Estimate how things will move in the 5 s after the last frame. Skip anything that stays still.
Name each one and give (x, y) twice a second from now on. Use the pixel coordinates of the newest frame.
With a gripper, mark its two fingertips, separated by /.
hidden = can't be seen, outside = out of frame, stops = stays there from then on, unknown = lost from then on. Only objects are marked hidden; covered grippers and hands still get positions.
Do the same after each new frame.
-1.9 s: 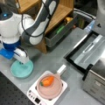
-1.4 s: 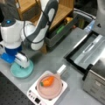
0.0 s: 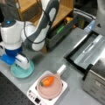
teal bowl: (23, 68) (25, 68) (28, 67) (31, 67) (35, 66) (40, 63) (50, 62) (58, 59) (62, 54) (65, 49) (69, 48)
gripper: (17, 65)/(18, 66) (19, 64)/(19, 64) (22, 63)/(22, 63) (24, 62)/(24, 62) (28, 62)/(29, 62) (32, 60)/(32, 60) (41, 60)/(41, 60) (49, 59)/(49, 59) (54, 54)/(54, 54) (58, 48)/(58, 48) (62, 45)/(63, 45)

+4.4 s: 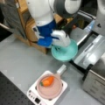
teal bowl: (65, 50) (68, 48) (72, 47) (75, 48) (79, 48) (82, 47) (89, 45) (92, 44) (94, 44) (96, 48) (95, 48)
gripper: (57, 49)/(58, 49) (62, 46)/(62, 46) (64, 45)/(64, 45) (67, 45)/(68, 45) (70, 45)/(70, 45) (73, 45)/(73, 45) (79, 42)/(80, 43) (84, 41)/(84, 41) (84, 41)/(84, 41) (87, 44)/(93, 46) (84, 43)/(95, 48)

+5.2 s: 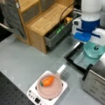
gripper: (83, 43)/(95, 48) (81, 43)/(93, 48) (77, 41)/(89, 46) (64, 45)/(76, 52) (52, 53)/(64, 61) (51, 58)/(61, 67) (48, 64)/(58, 73) (40, 71)/(51, 81) (35, 77)/(46, 86) (37, 79)/(48, 88) (38, 80)/(50, 89)

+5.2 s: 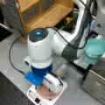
orange toy carrot: (47, 82) (47, 82) (47, 82) (47, 82) (47, 82) (47, 82) (48, 83) (48, 84) (47, 83) (46, 83) (46, 82)
pink pan with white handle: (50, 85) (50, 85) (50, 85) (50, 85) (50, 85) (50, 85) (51, 86) (51, 87) (50, 86) (49, 85) (49, 85)
gripper: (39, 80)/(50, 89) (41, 79)/(52, 89) (42, 77)/(53, 86) (45, 74)/(56, 83) (44, 74)/(55, 83) (43, 76)/(54, 84) (43, 77)/(54, 85) (44, 77)/(55, 86) (46, 79)/(52, 83) (47, 79)/(51, 83) (46, 78)/(51, 82)

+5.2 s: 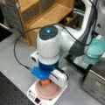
orange toy carrot: (46, 82) (46, 78) (47, 76) (47, 82) (43, 83) (45, 82) (50, 73) (57, 60) (66, 49) (76, 40) (84, 35)
gripper: (47, 77)/(51, 81) (47, 74)/(52, 78) (50, 72)/(52, 77) (48, 80)/(47, 86) (46, 82)/(41, 88) (47, 81)/(43, 86) (49, 73)/(44, 78) (60, 58)/(56, 62) (68, 48)/(64, 52) (77, 40)/(73, 43) (87, 34)/(83, 37)

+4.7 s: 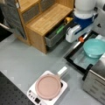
orange toy carrot: (80, 37) (86, 33) (86, 33) (90, 36) (97, 40) (97, 42) (96, 44) (94, 47) (92, 50) stops
gripper: (82, 37)/(78, 40) (88, 33)/(84, 36) (87, 33)/(84, 35) (91, 35)/(88, 38) (98, 39)/(94, 42) (100, 40)/(96, 43) (99, 39)/(95, 41) (101, 38)/(92, 43) (101, 38)/(92, 43) (97, 36)/(91, 43) (82, 30)/(84, 37)

